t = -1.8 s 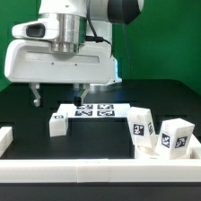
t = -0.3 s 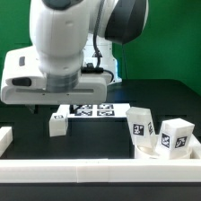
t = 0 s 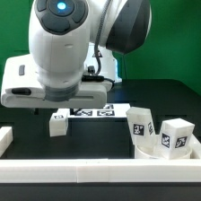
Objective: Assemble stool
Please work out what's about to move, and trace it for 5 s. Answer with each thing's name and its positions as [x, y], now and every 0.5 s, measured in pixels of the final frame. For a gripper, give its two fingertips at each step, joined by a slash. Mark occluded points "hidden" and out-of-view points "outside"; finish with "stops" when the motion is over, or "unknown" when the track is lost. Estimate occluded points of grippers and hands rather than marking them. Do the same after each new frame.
white tagged stool leg: [59, 123] [59, 123] [59, 123] [59, 123] [59, 123] [59, 123] [63, 120] [75, 107] [92, 97] [103, 89] [115, 85]
gripper: [38, 112]/[69, 112] [37, 111]/[67, 111] [41, 114]/[70, 115] [41, 120]/[70, 120] [43, 127]/[72, 128] [47, 128]/[73, 128] [52, 127]/[66, 127] [70, 110]/[85, 111] [83, 101]/[99, 104] [89, 100]/[105, 102] [102, 88]/[119, 89]

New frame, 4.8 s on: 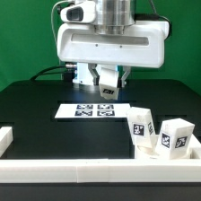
white tagged stool leg: [109, 84] [123, 87] [138, 89] [153, 92] [168, 95] [183, 100] [184, 105] [185, 110] [183, 112] [182, 113] [183, 115]
gripper: [100, 85]/[116, 87] [111, 89]/[127, 90] [132, 87]/[149, 87] [159, 89]/[178, 88] [164, 94]/[182, 92] [180, 101]/[199, 99] [188, 105]/outside [181, 106]/[199, 105] [174, 109]/[193, 108] [174, 112]/[193, 111] [175, 112]/[194, 112]

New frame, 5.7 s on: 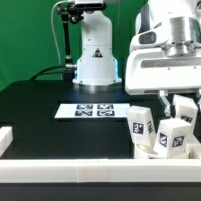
white tagged stool leg: [184, 118] [183, 119] [182, 120] [181, 119] [180, 119] [176, 120] [170, 121] stops
gripper: [176, 115]/[194, 115] [174, 116]/[193, 116] [174, 116]/[193, 116] [172, 116]/[191, 116] [172, 116]/[190, 115] [165, 112]/outside [169, 96]/outside [169, 97]/outside [168, 95]/outside [166, 96]/outside [161, 99]/[197, 97]

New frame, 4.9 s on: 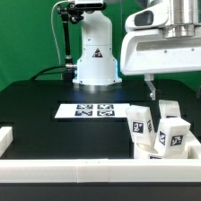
white tagged stool leg: [141, 126] [141, 126] [141, 126] [141, 126] [141, 126] [141, 126] [140, 126] [140, 126] [139, 125] [137, 124] [138, 122]
white tagged stool leg: [172, 138] [172, 138] [172, 138] [172, 138] [172, 138] [172, 137] [172, 137] [172, 136] [168, 136] [162, 135] [155, 134]
round white stool seat: [162, 150] [162, 150] [162, 150] [162, 150] [162, 150] [162, 150] [161, 150] [161, 149] [159, 149] [157, 148] [155, 147]
gripper: [161, 99]/[198, 97] [162, 99]/[199, 96] [167, 101]/[195, 98] [170, 101]/[186, 99] [179, 104]/[189, 102] [176, 105]/[184, 103] [175, 108]/[177, 106] [173, 112]/[175, 109] [171, 111]/[173, 109] [169, 111]/[175, 110] [165, 110]/[178, 110]

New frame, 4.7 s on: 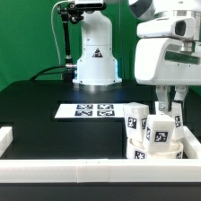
white tagged stool leg: [170, 122] [171, 122] [173, 122] [173, 122] [175, 122] [177, 122] [180, 123] stops
white tagged stool leg: [136, 123] [139, 121] [143, 119] stops
white tagged stool leg: [159, 134] [153, 133] [147, 132] [147, 132] [148, 132] [150, 133] stops
gripper: [168, 111]/[176, 110] [164, 110]/[180, 110] [165, 111]/[184, 111] [165, 111]/[184, 112] [167, 113]/[183, 114] [171, 113]/[183, 116] [172, 113]/[183, 117] [174, 104]/[194, 108] [172, 105]/[198, 108] [171, 106]/outside [171, 107]/outside

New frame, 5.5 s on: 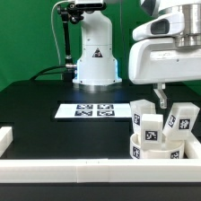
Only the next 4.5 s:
white tagged stool leg: [152, 133] [152, 133] [152, 133] [152, 133] [152, 133] [151, 133] [151, 134] [152, 134] [154, 134] [158, 134]
gripper: [170, 107]/outside [181, 105]/outside [187, 108]/[196, 106] [188, 109]/[184, 106] [186, 110]/[176, 108] [182, 111]/[177, 109] [181, 111]/[178, 109] [177, 111]/[181, 109] [172, 111]/[185, 110] [171, 111]/[187, 110]

